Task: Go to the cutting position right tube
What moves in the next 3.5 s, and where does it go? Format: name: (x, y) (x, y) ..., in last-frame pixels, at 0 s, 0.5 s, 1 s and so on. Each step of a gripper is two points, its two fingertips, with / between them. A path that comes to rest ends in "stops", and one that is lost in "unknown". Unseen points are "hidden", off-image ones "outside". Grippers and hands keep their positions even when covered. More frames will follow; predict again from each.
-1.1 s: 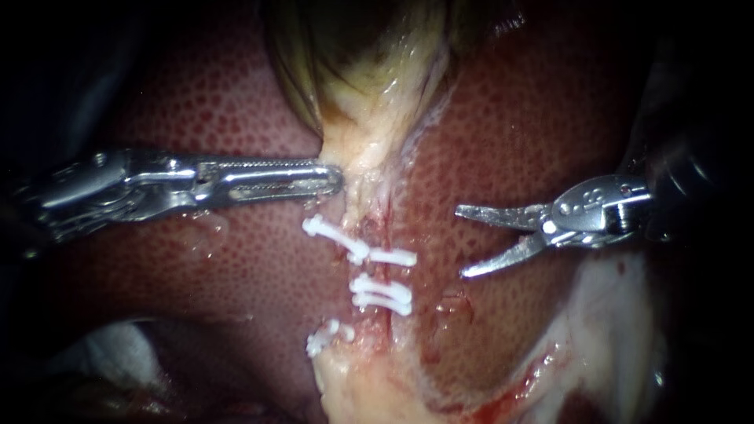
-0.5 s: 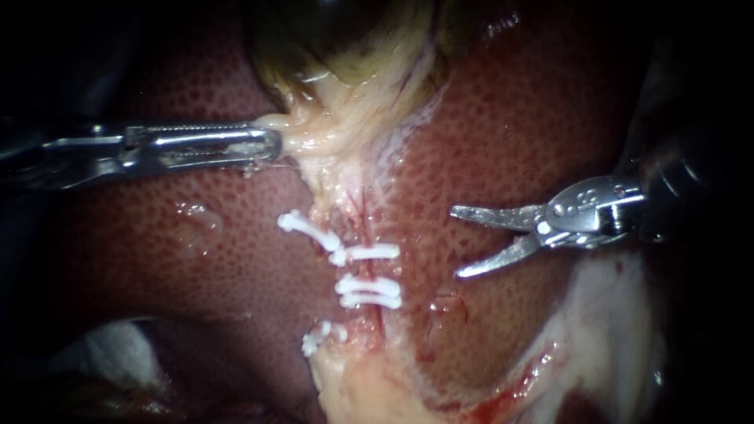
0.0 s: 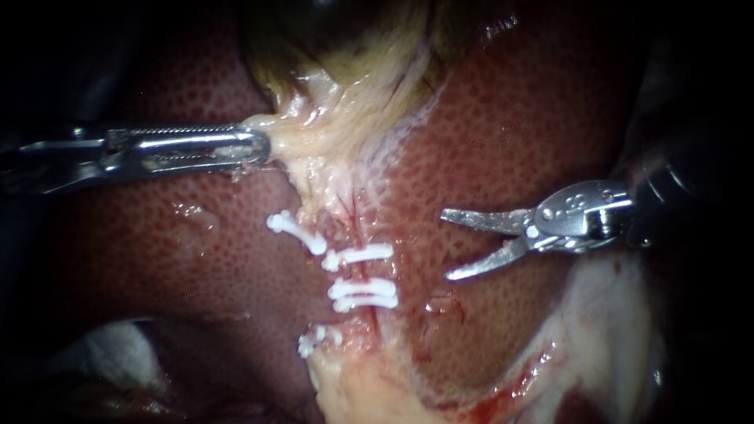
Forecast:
right gripper: (443, 214)/(448, 277) (399, 228)/(396, 284) (360, 250)/(352, 302) (353, 260)/(346, 308) (348, 274)/(342, 318) (336, 279)/(325, 318) (330, 277)/(314, 310) (330, 277)/(313, 310)

